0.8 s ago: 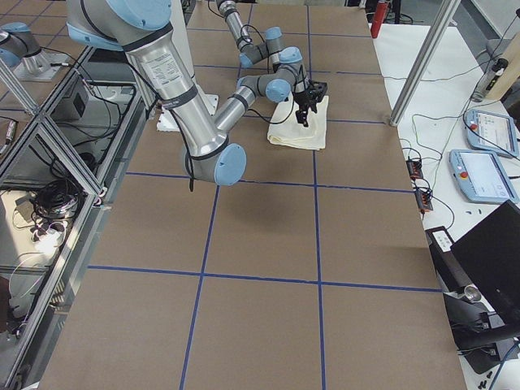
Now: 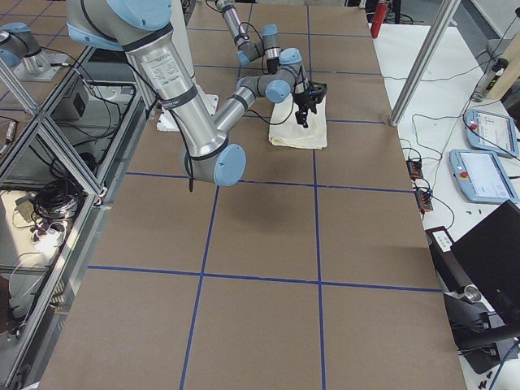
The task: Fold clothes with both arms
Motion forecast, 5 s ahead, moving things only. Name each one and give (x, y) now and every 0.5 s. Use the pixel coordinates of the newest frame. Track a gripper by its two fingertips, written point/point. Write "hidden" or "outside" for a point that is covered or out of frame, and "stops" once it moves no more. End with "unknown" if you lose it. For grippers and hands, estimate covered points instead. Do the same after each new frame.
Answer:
robot's left gripper: (280, 99)/(279, 99) (279, 98)/(279, 98) (286, 89)/(284, 89) (288, 89)/(287, 87) (283, 96)/(282, 95) (281, 101)/(280, 101) (280, 101)/(279, 100) (291, 86)/(290, 87) (304, 44)/(300, 51) outside/(304, 6) outside
robot's right gripper: (313, 113)/(306, 127) (313, 113)/(306, 127) (313, 113)/(306, 127) (313, 113)/(306, 127) (313, 113)/(306, 128) (313, 114)/(305, 128) (312, 114)/(305, 128) (317, 115)/(312, 130) (325, 134)/(326, 150) (323, 178)/(330, 200) (280, 228)/(281, 254)

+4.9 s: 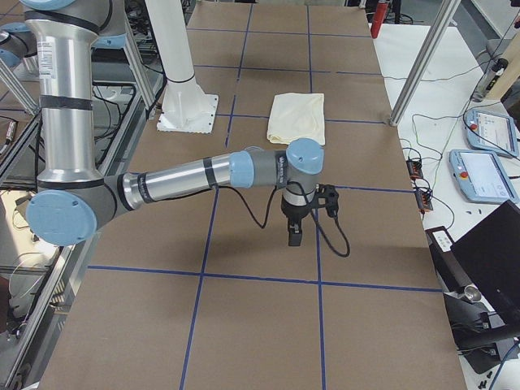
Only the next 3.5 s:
robot's right gripper: (291, 217)/(293, 243) (260, 245)/(259, 273) stops

